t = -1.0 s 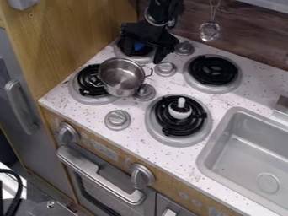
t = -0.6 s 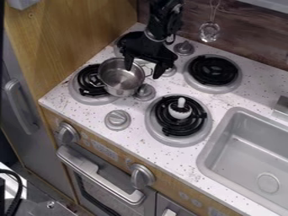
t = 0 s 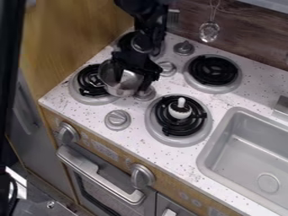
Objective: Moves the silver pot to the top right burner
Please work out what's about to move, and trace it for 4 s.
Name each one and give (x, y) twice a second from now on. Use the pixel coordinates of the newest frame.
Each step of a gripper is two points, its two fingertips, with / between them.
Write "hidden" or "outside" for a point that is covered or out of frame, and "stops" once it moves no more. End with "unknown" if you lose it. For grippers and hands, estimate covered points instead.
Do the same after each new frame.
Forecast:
silver pot: (122, 77) (119, 77) (115, 73) (146, 68) (195, 65) (207, 66) (218, 68) (216, 67) (215, 65)
black robot gripper: (117, 83)/(141, 94) (120, 84)/(138, 92) (128, 80)/(135, 85) (162, 79)/(166, 84) (210, 83)/(213, 86) (220, 82)/(224, 86) (231, 81)/(234, 86) (223, 77)/(232, 87) (213, 52)/(236, 67)

